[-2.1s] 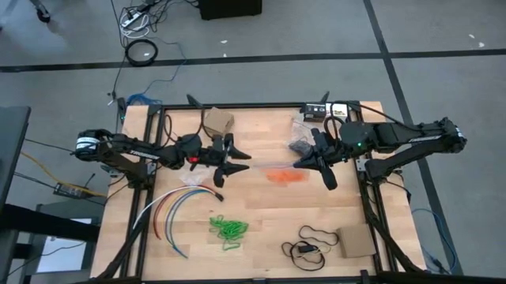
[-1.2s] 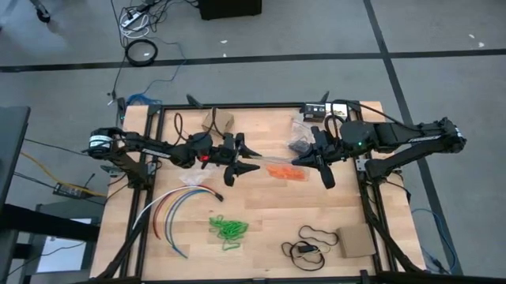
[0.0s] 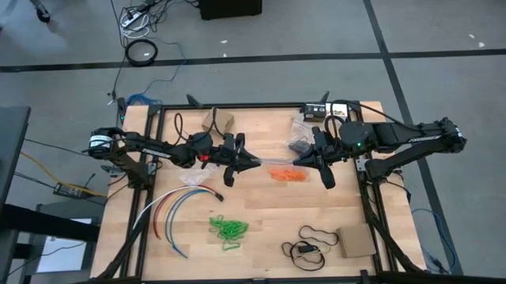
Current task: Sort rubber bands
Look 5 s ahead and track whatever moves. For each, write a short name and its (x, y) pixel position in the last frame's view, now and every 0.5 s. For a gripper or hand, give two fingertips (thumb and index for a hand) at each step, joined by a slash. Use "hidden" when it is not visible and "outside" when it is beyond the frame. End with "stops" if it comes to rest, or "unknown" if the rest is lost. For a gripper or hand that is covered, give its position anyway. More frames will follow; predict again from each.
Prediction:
zip bag of orange rubber bands: (285, 170) (285, 172) (285, 170) (277, 175) (265, 182) (259, 176) stops
robot's left gripper: (262, 161)/(261, 165) (261, 161)/(260, 164) (260, 163)/(260, 165) (260, 165)/(260, 165) (259, 176)/(259, 176) (251, 169)/(251, 169) stops
robot's right gripper: (294, 163)/(294, 163) (295, 164)/(295, 164) (294, 161)/(294, 161) (294, 162)/(294, 161) (285, 168)/(285, 161) (263, 173)/(264, 166) (254, 174)/(254, 167) (253, 175)/(254, 170) (256, 175)/(256, 174) (260, 172)/(260, 172) (275, 173)/(275, 173)

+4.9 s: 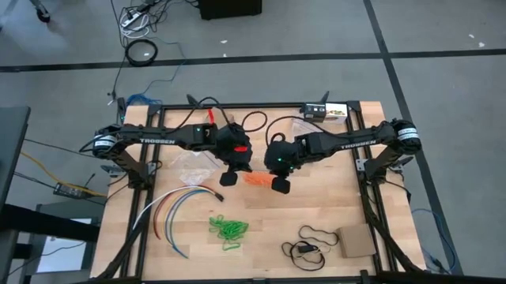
zip bag of orange rubber bands: (259, 174) (259, 174) (272, 159) (290, 140) (294, 139) (296, 139) (296, 139) (295, 140) (295, 141) (295, 139) (297, 137)
clear zip bag with white label: (195, 164) (195, 164) (195, 164) (195, 164) (195, 164) (195, 164) (195, 164) (195, 164) (202, 164) (218, 164) (233, 168)
human hand: outside outside outside outside (241, 275)/(244, 264) (232, 279)/(236, 270) outside outside outside outside outside
robot's left gripper: (251, 172)/(251, 172) (250, 172)/(250, 172) (263, 158)/(263, 158) (280, 132)/(280, 135) (276, 103)/(279, 119) (231, 119)/(234, 130) (210, 146)/(215, 154) (204, 158)/(208, 164) (212, 156)/(212, 156) (232, 158)/(232, 158) (245, 166)/(245, 166)
robot's right gripper: (272, 173)/(272, 173) (291, 172)/(291, 172) (314, 171)/(314, 171) (319, 183)/(319, 183) (318, 182)/(318, 182) (315, 178)/(315, 178) (301, 159)/(301, 159) (297, 129)/(297, 129) (287, 122)/(287, 122) (271, 144)/(272, 142) (262, 160)/(262, 156)

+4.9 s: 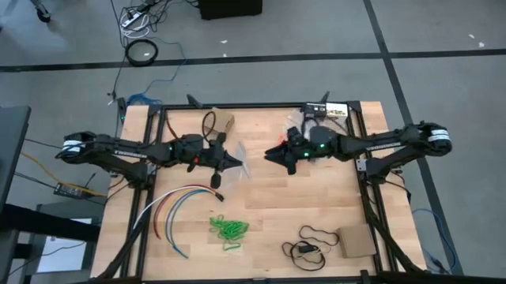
clear zip bag with white label: (232, 167) (237, 172) (239, 174) (240, 174) (240, 170) (240, 171) (244, 172) (251, 177) (255, 180) stops
robot's left gripper: (243, 164)/(243, 164) (249, 170)/(249, 170) (249, 170)/(249, 170) (250, 169)/(250, 169) (249, 168)/(249, 168) (249, 168)/(249, 168) (249, 169)/(249, 171) (249, 170)/(249, 172) (254, 167)/(252, 171) (258, 160)/(254, 170) (258, 161)/(255, 169)
robot's right gripper: (264, 157)/(265, 153) (250, 168)/(251, 164) (251, 165)/(251, 164) (251, 166)/(251, 165) (251, 167)/(252, 166) (253, 166)/(253, 166) (255, 163)/(255, 163) (258, 165)/(258, 165) stops

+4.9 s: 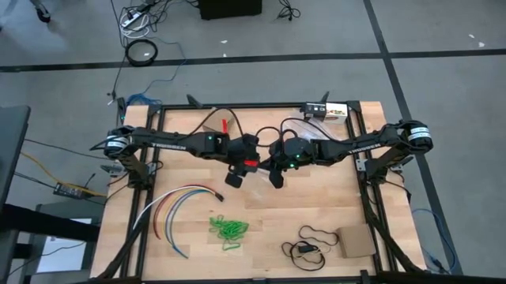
clear zip bag with white label: (256, 181) (258, 185) (255, 196) (253, 201) (253, 201) (255, 201) (255, 200) (257, 200) stops
robot's left gripper: (257, 161)/(253, 169) (257, 165)/(254, 171) (257, 166)/(254, 172) (245, 186)/(243, 190) (244, 202)/(244, 203) (242, 207)/(242, 207) (244, 206)/(244, 206) (244, 206)/(244, 206) stops
robot's right gripper: (258, 166)/(258, 166) (259, 166)/(259, 166) (259, 166)/(259, 166) (266, 176)/(266, 175) (260, 182)/(261, 176) (252, 181)/(253, 176) (254, 182)/(255, 178) (255, 178)/(256, 174) (256, 191)/(256, 187) (260, 191)/(260, 187) (265, 194)/(265, 190)

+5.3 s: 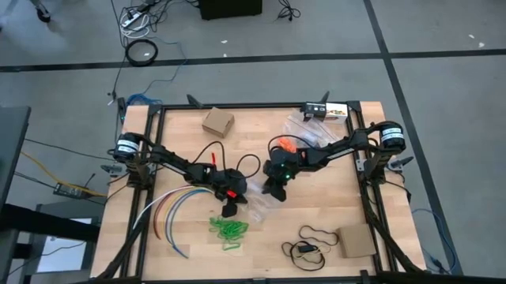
clear zip bag with white label: (259, 201) (258, 200) (258, 200) (259, 200) (259, 201) (261, 199) (263, 197) (263, 196) (265, 199) (270, 204) (275, 194)
robot's left gripper: (246, 203)/(246, 203) (246, 203)/(246, 203) (248, 200)/(248, 201) (249, 195)/(249, 195) (255, 192)/(255, 192) (256, 189)/(256, 190) (259, 185)/(259, 185) (260, 185)/(260, 185) (264, 185)/(264, 185) (269, 174)/(267, 180) (271, 171)/(266, 179)
robot's right gripper: (263, 193)/(263, 189) (258, 188)/(257, 184) (268, 199)/(268, 196) (263, 200)/(263, 196) (269, 201)/(269, 198) (267, 191)/(267, 191) (269, 200)/(269, 198) (271, 199)/(271, 197) (271, 193)/(271, 193) (278, 198)/(278, 198) (278, 187)/(278, 187)

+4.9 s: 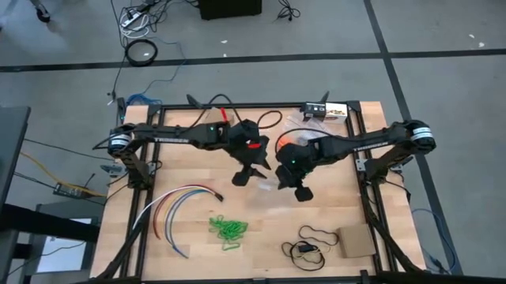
clear zip bag with white label: (275, 196) (273, 182) (270, 177) (270, 174) (271, 174) (271, 174) (272, 172) (271, 166) (271, 161) (266, 171) (263, 174)
robot's left gripper: (271, 170)/(267, 178) (269, 178)/(265, 186) (266, 174)/(262, 182) (262, 172)/(261, 173) (259, 168)/(259, 168) (263, 165)/(263, 165) (263, 176)/(258, 184) (271, 161)/(266, 173) (245, 144)/(243, 156) (248, 164)/(250, 170) (264, 170)/(264, 174)
robot's right gripper: (279, 189)/(279, 189) (276, 180)/(276, 180) (274, 178)/(274, 178) (274, 176)/(274, 176) (283, 180)/(283, 179) (286, 176)/(286, 176) (277, 178)/(277, 178) (284, 174)/(284, 174) (295, 162)/(294, 162) (291, 177)/(291, 177) (273, 178)/(273, 178)

